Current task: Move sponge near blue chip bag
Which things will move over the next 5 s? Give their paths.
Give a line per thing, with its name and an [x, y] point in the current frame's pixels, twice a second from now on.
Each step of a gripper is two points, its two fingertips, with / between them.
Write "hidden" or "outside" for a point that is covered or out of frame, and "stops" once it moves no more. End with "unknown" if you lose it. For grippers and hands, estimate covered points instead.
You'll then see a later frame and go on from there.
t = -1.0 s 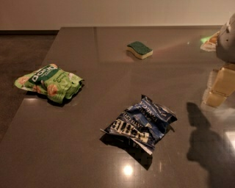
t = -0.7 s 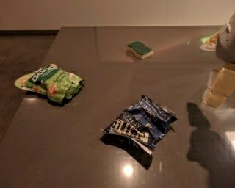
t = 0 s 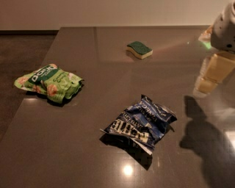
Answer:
robot gripper: [199, 95]/[200, 39] [174, 75]/[186, 32] [155, 62]/[173, 28] [146, 56]/[165, 29] [137, 54]/[157, 31] [130, 54]/[152, 34] [128, 54]/[149, 37] [129, 54]/[149, 38] [133, 53]/[146, 43] [137, 51]/[144, 45] [142, 51]/[145, 46]

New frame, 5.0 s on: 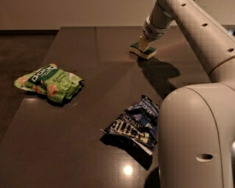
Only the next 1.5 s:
green and yellow sponge: [143, 51] [143, 53] [143, 59] [143, 64]
robot gripper: [142, 51]/[145, 46] [145, 52]/[147, 48] [147, 55]/[149, 51] [148, 57]/[149, 54]

